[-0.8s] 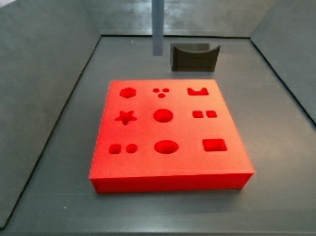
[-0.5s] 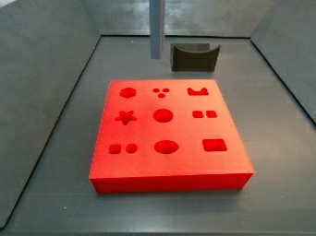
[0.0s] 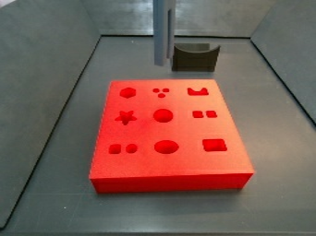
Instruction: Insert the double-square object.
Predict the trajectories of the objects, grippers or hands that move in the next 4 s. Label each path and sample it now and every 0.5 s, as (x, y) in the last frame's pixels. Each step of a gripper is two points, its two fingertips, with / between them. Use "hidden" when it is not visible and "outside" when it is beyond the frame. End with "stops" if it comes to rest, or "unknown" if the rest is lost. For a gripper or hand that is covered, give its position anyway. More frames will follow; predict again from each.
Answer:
blue-gray double-square peg: (164, 17) (164, 25) (178, 39) (192, 53) (205, 67) (208, 71) (211, 74) (213, 82) (213, 98)
robot gripper: outside outside outside outside (214, 54)/(207, 43) (216, 59)/(210, 48) (218, 63)/(213, 52) (220, 71)/(215, 60) (220, 88)/(217, 76)

